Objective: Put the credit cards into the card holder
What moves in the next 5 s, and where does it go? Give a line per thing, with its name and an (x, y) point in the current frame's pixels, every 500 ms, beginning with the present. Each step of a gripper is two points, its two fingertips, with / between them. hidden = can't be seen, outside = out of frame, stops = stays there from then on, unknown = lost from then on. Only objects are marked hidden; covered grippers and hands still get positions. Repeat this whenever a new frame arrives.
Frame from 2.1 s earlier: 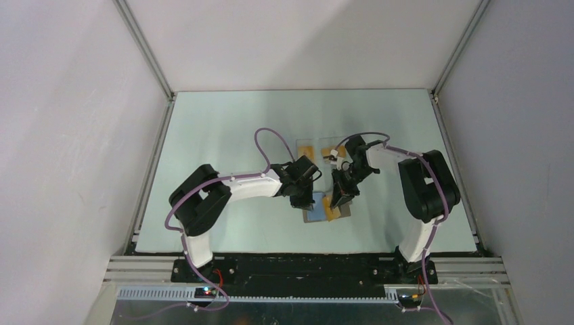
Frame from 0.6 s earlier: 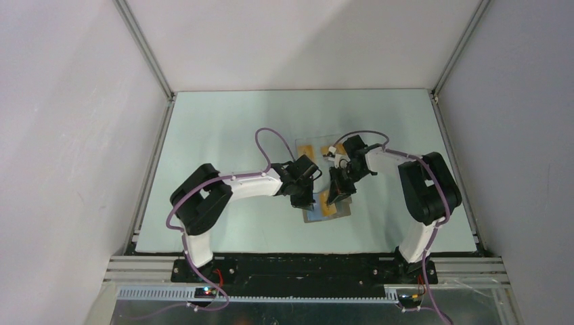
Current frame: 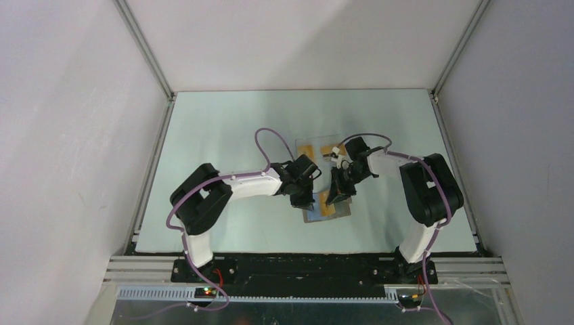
orange credit card: (326, 203) (324, 201) (323, 200) (323, 200) (321, 201) (318, 202) (315, 204) stops
robot's left gripper: (312, 208)/(312, 208) (309, 205)/(309, 205) (308, 205)/(308, 205) (305, 204)/(305, 204) (292, 199)/(295, 198) (297, 200)/(297, 200) (297, 199)/(297, 199) (298, 199)/(298, 199) (300, 200)/(300, 200) (298, 201)/(298, 201) (295, 197)/(301, 195)
robot's right gripper: (327, 203)/(327, 203) (324, 200)/(324, 200) (324, 199)/(324, 199) (322, 200)/(326, 200) (316, 199)/(327, 200) (311, 201)/(324, 201) (305, 206)/(318, 207) (311, 205)/(329, 204) (310, 207)/(321, 207) (306, 209)/(319, 208) (323, 208)/(327, 208)

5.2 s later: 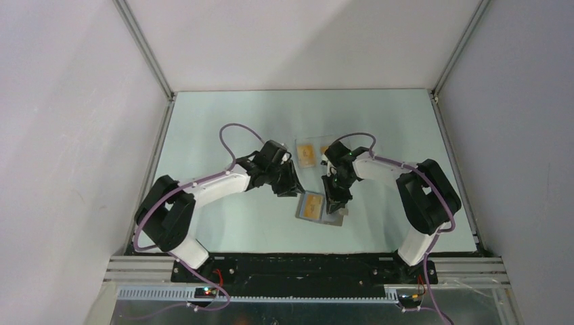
grey card holder with blue sleeves: (320, 208) (321, 208) (321, 209) (322, 209) (325, 211) (327, 212) (323, 210) (315, 207) (309, 204) stops
robot's left gripper: (298, 194)/(304, 192) (304, 203)/(310, 201) (307, 205)/(314, 203) (305, 206)/(315, 203) (314, 204)/(319, 203) (320, 201)/(325, 200) (318, 205)/(321, 204) (312, 203)/(312, 203) (307, 199)/(307, 199) (313, 204)/(323, 203) (307, 202)/(316, 201)

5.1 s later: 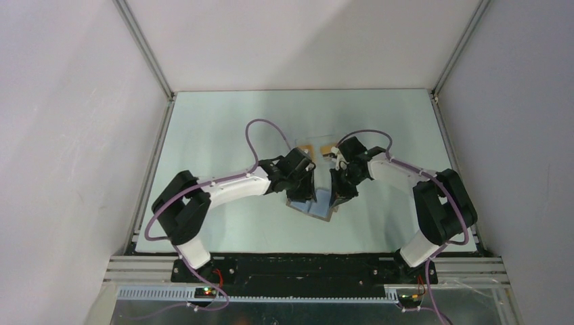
robot's left gripper: (307, 201)/(316, 200) (306, 206)/(310, 206) (309, 208)/(309, 208) (308, 207)/(308, 207) (308, 207)/(308, 207) (305, 212)/(305, 212) (307, 192)/(313, 189) (291, 155)/(299, 151) (307, 138)/(315, 134) (328, 149)/(336, 145) (329, 152)/(336, 149)
robot's right gripper: (331, 205)/(331, 205) (325, 205)/(325, 205) (317, 198)/(317, 198) (319, 201)/(319, 201) (326, 203)/(326, 203) (330, 202)/(330, 202) (328, 170)/(339, 170) (317, 144)/(332, 146) (328, 144)/(345, 146) (347, 146)/(359, 149) (345, 154)/(348, 155)

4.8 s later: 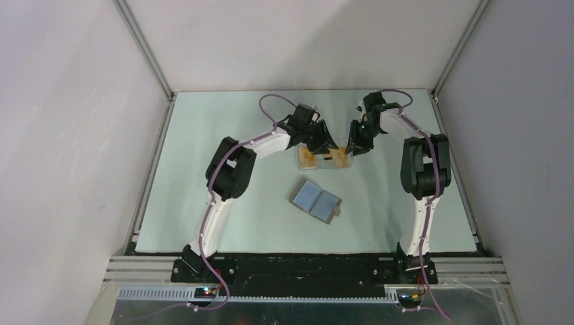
clear plastic tray with orange cards: (325, 156) (316, 154) stops
robot's left gripper: (330, 151)/(337, 148) (325, 154)/(332, 151) (319, 153)/(327, 151) (320, 156)/(329, 154) (320, 157)/(329, 156) (325, 157)/(335, 155) (324, 159)/(332, 156) (321, 161)/(329, 159) (325, 162)/(332, 160) (324, 161)/(330, 159) (328, 156)/(334, 153)
robot's right gripper: (346, 153)/(352, 155) (341, 155)/(343, 156) (339, 156)/(340, 156) stops

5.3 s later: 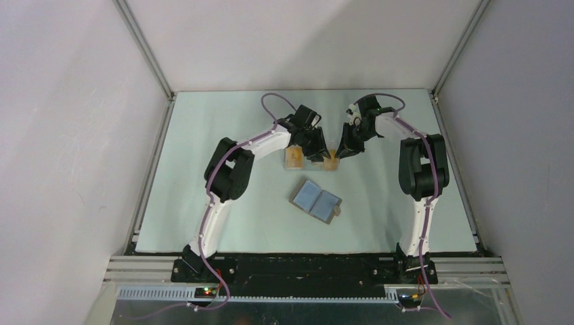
robot's left gripper: (325, 160)/(330, 158) (321, 163)/(328, 160) (323, 162)/(330, 160) (327, 161)/(333, 159) (335, 154)/(339, 152) (322, 161)/(329, 158) (324, 163)/(333, 160) (323, 167)/(332, 164) (324, 166)/(334, 164) (325, 163)/(333, 160) (328, 161)/(335, 159)

